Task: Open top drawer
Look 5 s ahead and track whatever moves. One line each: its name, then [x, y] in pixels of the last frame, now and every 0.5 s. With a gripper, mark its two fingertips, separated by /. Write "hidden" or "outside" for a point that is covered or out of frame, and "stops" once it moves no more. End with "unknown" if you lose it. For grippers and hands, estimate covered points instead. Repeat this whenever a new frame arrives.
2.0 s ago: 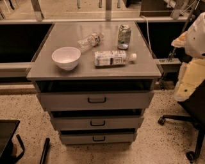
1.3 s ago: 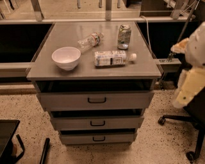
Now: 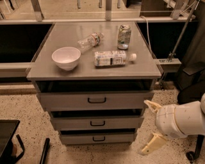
white robot gripper with yellow fingers: [144, 102]/[140, 153] [137, 103]/[132, 154] [130, 105]/[125, 154] [125, 103]/[119, 149] [127, 93]/[117, 132] [127, 86]/[115, 121] [123, 86]/[111, 120] [118, 84]/[105, 117] [115, 84]/[102, 118] [114, 85]/[101, 120] [114, 86]/[101, 118]

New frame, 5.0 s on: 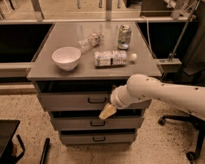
gray top drawer: [95, 97] [95, 97] [95, 97] [95, 98] [95, 99] [95, 99] [95, 100] [95, 101] stops
white robot gripper with yellow fingers: [114, 86]/[101, 118] [113, 87]/[102, 109] [112, 88]/[103, 105] [112, 89]/[104, 106] [112, 90]/[104, 107] [112, 91]/[104, 108] [112, 91]/[104, 109] [112, 92]/[104, 110] [112, 93]/[104, 111] stops

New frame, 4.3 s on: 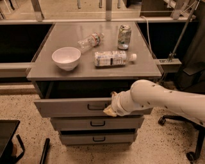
gray top drawer: [95, 101] [95, 102] [95, 102] [95, 103] [94, 103] [94, 103] [94, 104] [94, 105] [94, 106] stops
white robot gripper with yellow fingers: [112, 93]/[104, 111] [112, 94]/[104, 112] [112, 94]/[104, 113] [112, 95]/[103, 114] [112, 96]/[103, 114] [112, 96]/[103, 115] [112, 97]/[103, 116] [112, 98]/[103, 117] [112, 100]/[102, 119] [112, 100]/[102, 120] [112, 101]/[102, 121]

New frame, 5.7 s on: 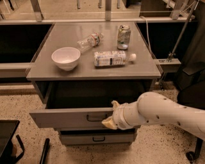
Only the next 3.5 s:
white robot gripper with yellow fingers: [113, 102]/[102, 122] [113, 102]/[102, 123] [113, 104]/[102, 124] stops

